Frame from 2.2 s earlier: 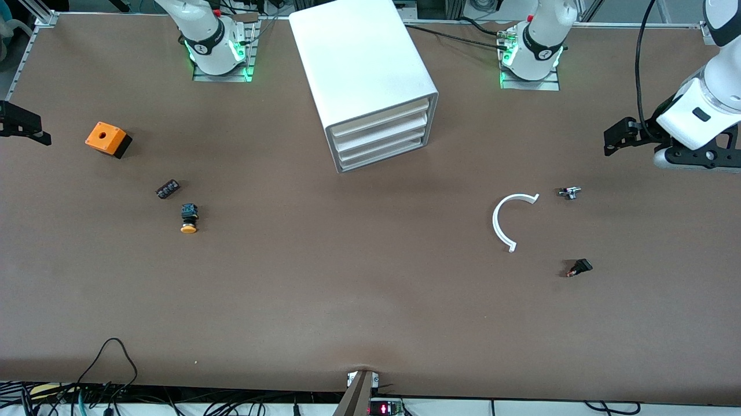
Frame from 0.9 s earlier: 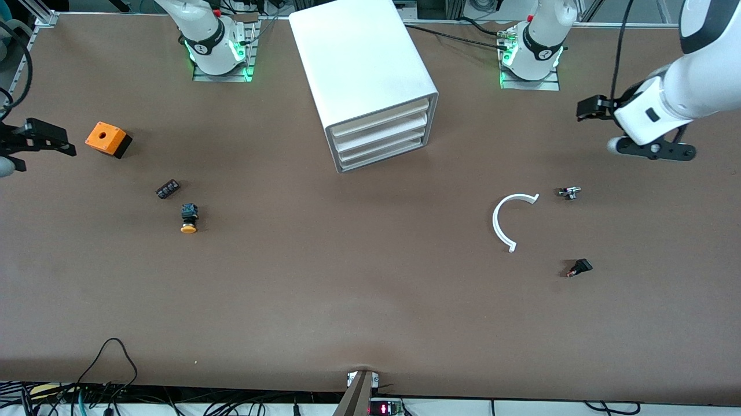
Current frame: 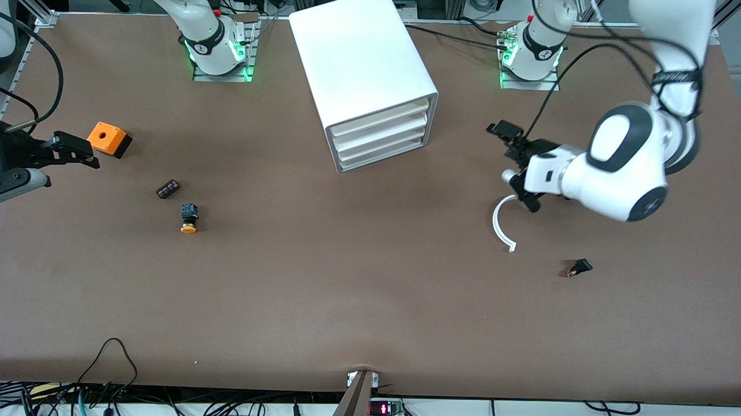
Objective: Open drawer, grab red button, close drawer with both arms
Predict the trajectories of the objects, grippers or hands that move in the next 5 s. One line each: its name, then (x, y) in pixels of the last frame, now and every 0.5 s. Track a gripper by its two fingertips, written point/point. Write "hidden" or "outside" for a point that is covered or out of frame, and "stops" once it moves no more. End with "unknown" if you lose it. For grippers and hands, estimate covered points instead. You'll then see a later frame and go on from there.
white drawer: (370, 86) (370, 86) (370, 86) (370, 86) (370, 86) (372, 89) (376, 106) (380, 122) (384, 136) (387, 145) (388, 150)
red push button: hidden hidden hidden hidden hidden hidden hidden hidden (384, 151) (388, 161) (390, 166)
robot's left gripper: (488, 129)/(504, 152) (442, 145)/(452, 164) (417, 152)/(429, 170) (412, 140)/(421, 159) (403, 129)/(411, 146) (401, 124)/(404, 133) (402, 126)/(402, 129) (407, 141)/(408, 144) (414, 166)/(415, 168) (418, 177)/(419, 180) (427, 174)/(433, 187)
robot's right gripper: (51, 182)/(96, 165) (68, 199)/(109, 181) (99, 208)/(137, 189) (108, 221)/(143, 196) (130, 224)/(164, 197) (145, 224)/(179, 196) (149, 225)/(182, 197) (205, 231)/(233, 197) (270, 224)/(289, 187) (302, 218)/(314, 181) (345, 198)/(349, 162)

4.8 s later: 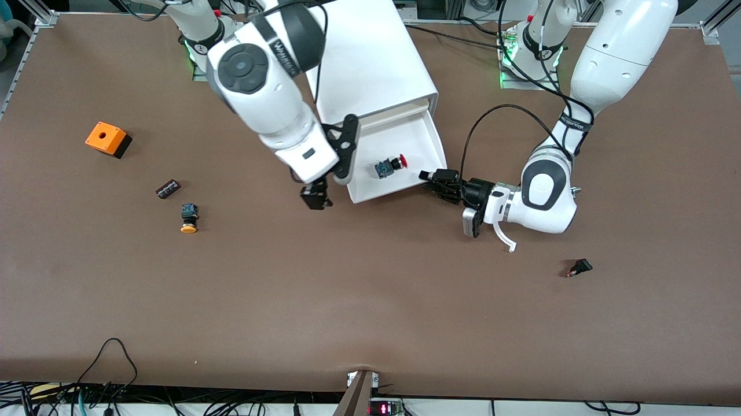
robot's left gripper: (420, 176)/(422, 184) (446, 172)/(460, 187) (491, 181)/(515, 197) (547, 187)/(581, 205) (601, 205)/(648, 220) (632, 207)/(685, 214) (625, 198)/(673, 199) (622, 177)/(670, 178) (619, 176)/(667, 178) (618, 176)/(666, 177) (612, 176)/(660, 177)
robot's right gripper: (328, 204)/(336, 167) (356, 200)/(355, 165) (375, 193)/(369, 160) (389, 186)/(381, 155) (386, 189)/(379, 159) (387, 189)/(379, 159) (388, 187)/(380, 161) (386, 187)/(379, 165) (383, 187)/(379, 170) stops

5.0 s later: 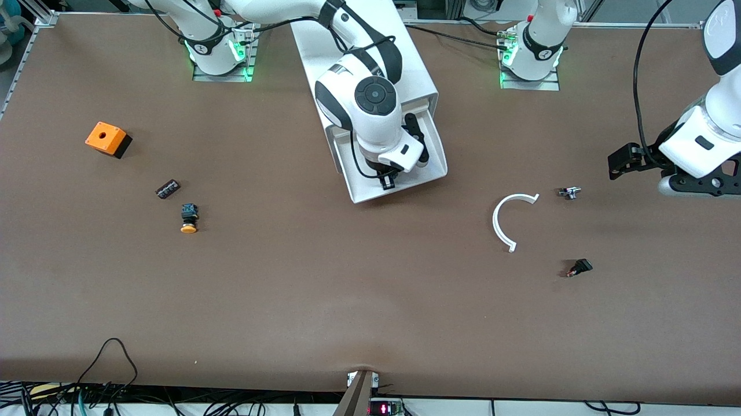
red push button: hidden hidden hidden (320, 193) (282, 214) (262, 221) (245, 227) (235, 226) (225, 224) stops
robot's left gripper: (612, 176)/(660, 177) (606, 167)/(654, 169) (608, 158)/(655, 160) (607, 156)/(654, 157) (606, 156)/(653, 158) (602, 153)/(649, 154) (561, 178)/(601, 175) (470, 212)/(504, 199) (428, 221)/(459, 211) (411, 221)/(442, 212) (398, 207)/(430, 199)
robot's right gripper: (384, 185)/(380, 172) (383, 180)/(379, 166) (357, 183)/(355, 167) (303, 207)/(306, 190) (253, 225)/(262, 209) (238, 222)/(251, 209) (223, 224)/(238, 215) (218, 217)/(233, 212) (210, 215)/(224, 212) stops

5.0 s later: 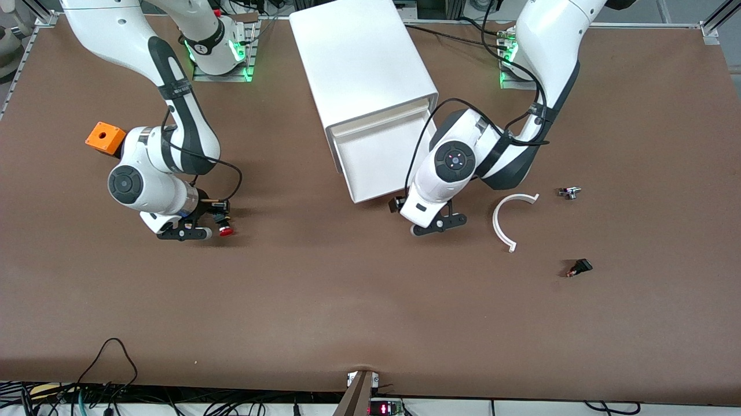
white drawer: (388, 150) (384, 136) (379, 119) (376, 107) (374, 100) (373, 95) (372, 91) stops
robot's left gripper: (399, 208)/(430, 201) (389, 182)/(420, 175) (385, 166)/(417, 159) (379, 152)/(410, 145) (375, 146)/(406, 140) (386, 160)/(418, 154) (456, 193)/(492, 189) (525, 202)/(567, 205) (583, 178)/(626, 182) (622, 155)/(667, 158) (613, 158)/(659, 163)
robot's right gripper: (211, 211)/(225, 211) (217, 209)/(230, 209) (222, 210)/(235, 210) (213, 210)/(241, 211) (199, 218)/(231, 218) (158, 218)/(194, 216) (108, 222)/(149, 212) (64, 197)/(109, 182) (60, 185)/(106, 169) (18, 155)/(68, 141) (13, 158)/(63, 145)

